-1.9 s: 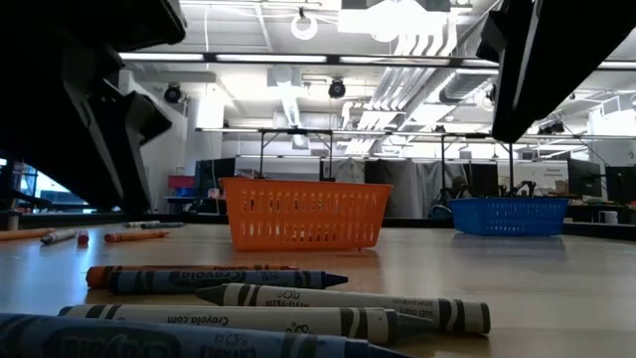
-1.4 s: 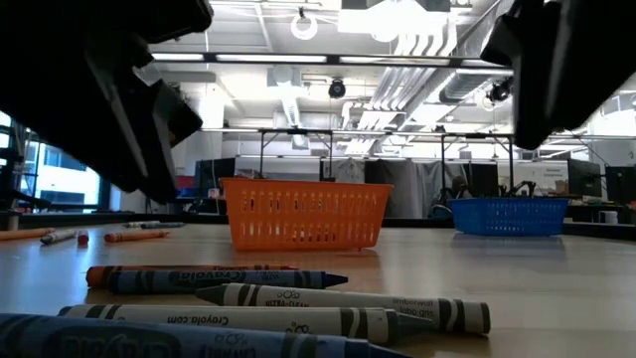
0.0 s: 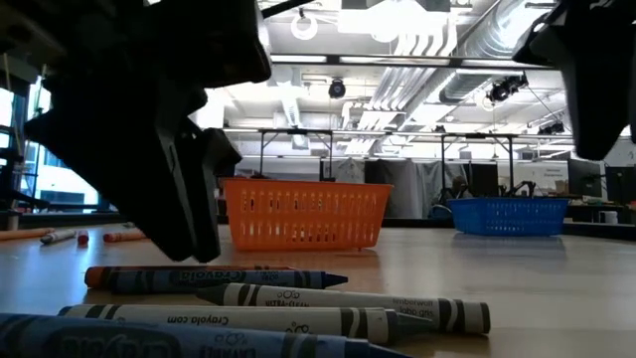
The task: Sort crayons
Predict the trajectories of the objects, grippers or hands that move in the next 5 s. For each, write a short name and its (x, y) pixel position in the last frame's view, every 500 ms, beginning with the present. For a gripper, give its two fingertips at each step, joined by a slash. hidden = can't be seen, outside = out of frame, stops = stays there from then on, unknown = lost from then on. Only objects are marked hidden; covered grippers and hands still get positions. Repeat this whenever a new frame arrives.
orange crayon: (192, 277) (204, 272) (217, 267) (228, 180) (239, 93) (250, 6) (258, 56) (272, 102) (285, 117) (292, 121) (297, 149)
robot's left gripper: (206, 266)/(185, 267) (210, 289)/(192, 295) (192, 298)/(188, 301) (194, 279)/(193, 279) (236, 174)/(236, 174) (262, 10)/(262, 10) (250, 63)/(250, 63) (271, 110)/(271, 110) (281, 123)/(281, 123) (288, 126)/(288, 126) (293, 153)/(293, 153)
robot's right gripper: outside/(603, 158) outside outside outside outside outside (563, 160)/(542, 155) (498, 153)/(493, 144) (484, 150)/(483, 141) (484, 148)/(479, 138) (483, 145)/(477, 135)

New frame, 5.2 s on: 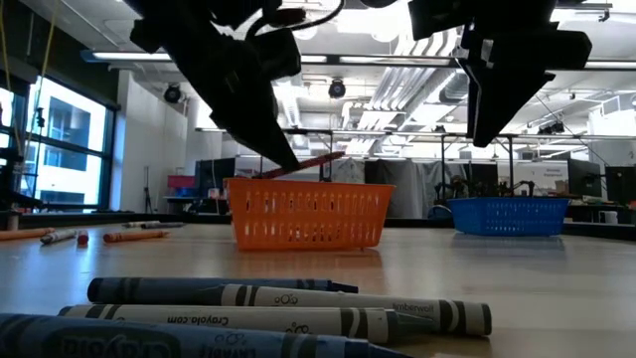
robot's left gripper: (297, 171)/(297, 171) (300, 169)/(300, 168) (295, 140)/(293, 139) (281, 185)/(281, 186) (300, 209)/(299, 212) (303, 207)/(301, 210) (293, 209)/(291, 211) (292, 217)/(290, 220) (301, 211)/(298, 213) (294, 227)/(289, 229) (294, 222)/(291, 224)
robot's right gripper: (483, 145)/(477, 135) (483, 145)/(477, 135) (485, 146)/(478, 136) (487, 146)/(480, 136) (509, 86)/(503, 82) (520, 77)/(517, 74) (542, 130)/(542, 129) (528, 131)/(529, 131) stops

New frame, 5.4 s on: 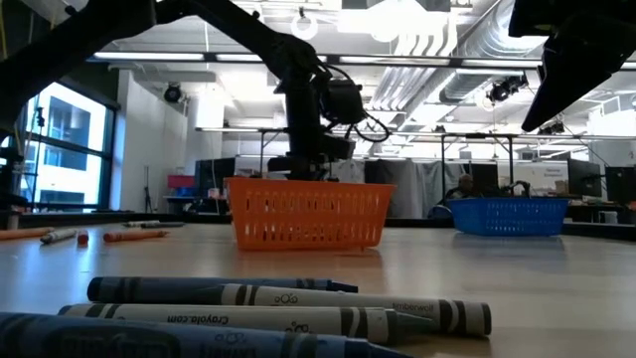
robot's left gripper: (312, 209)/(310, 210) (304, 215)/(302, 216) (293, 216)/(290, 217) (276, 216)/(274, 216) (274, 168)/(272, 163) (271, 93)/(268, 88) (287, 27)/(289, 24) (266, 9)/(267, 7) stops
robot's right gripper: (528, 130)/(526, 130) (526, 129)/(525, 130) (525, 128)/(523, 129) (510, 119)/(509, 121) (490, 137)/(491, 139) (432, 155)/(434, 158) (370, 196)/(378, 195) (354, 219)/(362, 218) (355, 231)/(363, 230) (356, 237)/(362, 236) (370, 237)/(370, 237)

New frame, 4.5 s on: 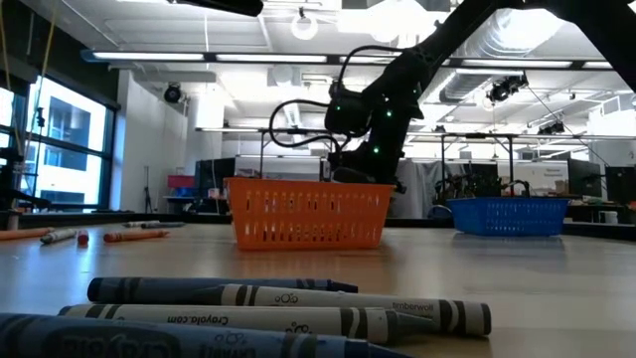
red-orange crayon: hidden hidden hidden (352, 117) (323, 145) (299, 168) hidden hidden hidden hidden hidden
robot's left gripper: (261, 10)/(263, 8) (261, 8)/(263, 7) (260, 5)/(263, 4) outside outside outside outside outside outside stops
robot's right gripper: (356, 237)/(362, 236) (370, 237)/(370, 237) (367, 173)/(367, 174) (358, 63)/(358, 64) (315, 146)/(315, 146) (311, 177)/(312, 177) (316, 172)/(325, 178) (343, 179)/(351, 181) (343, 209)/(350, 211) (339, 211)/(345, 214) (337, 217)/(342, 219)

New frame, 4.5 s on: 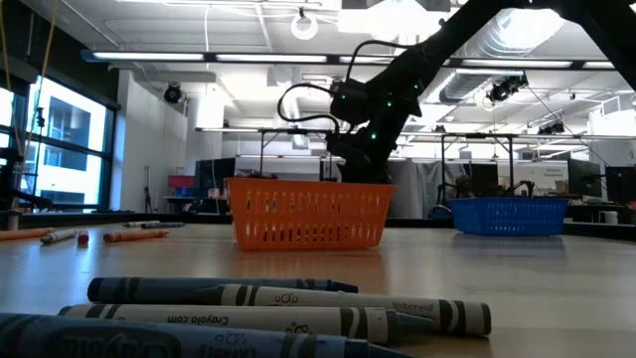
robot's right gripper: (339, 211)/(345, 214) (337, 217)/(342, 219) (336, 229)/(341, 229) (340, 231)/(344, 231) (344, 231)/(344, 231) (347, 231)/(348, 231) (347, 201)/(347, 201) (316, 183)/(317, 184) (291, 200)/(296, 208) (246, 184)/(249, 189) (238, 202)/(242, 206)

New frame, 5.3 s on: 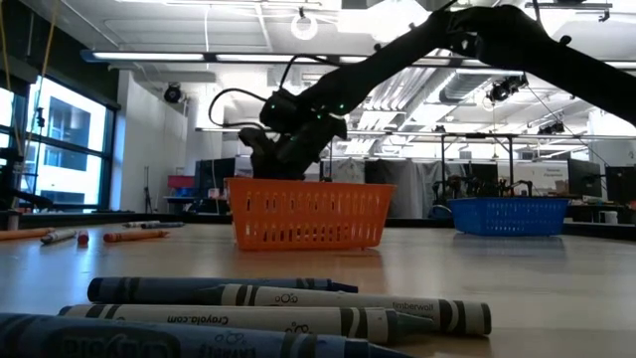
robot's right gripper: (243, 209)/(247, 214) (256, 226)/(262, 230) (263, 229)/(269, 233) (265, 221)/(270, 226) (270, 202)/(270, 203) (276, 165)/(276, 165) (355, 168)/(355, 168) (364, 203)/(370, 201) (367, 225)/(374, 222) (368, 224)/(375, 224) (383, 243)/(389, 242)

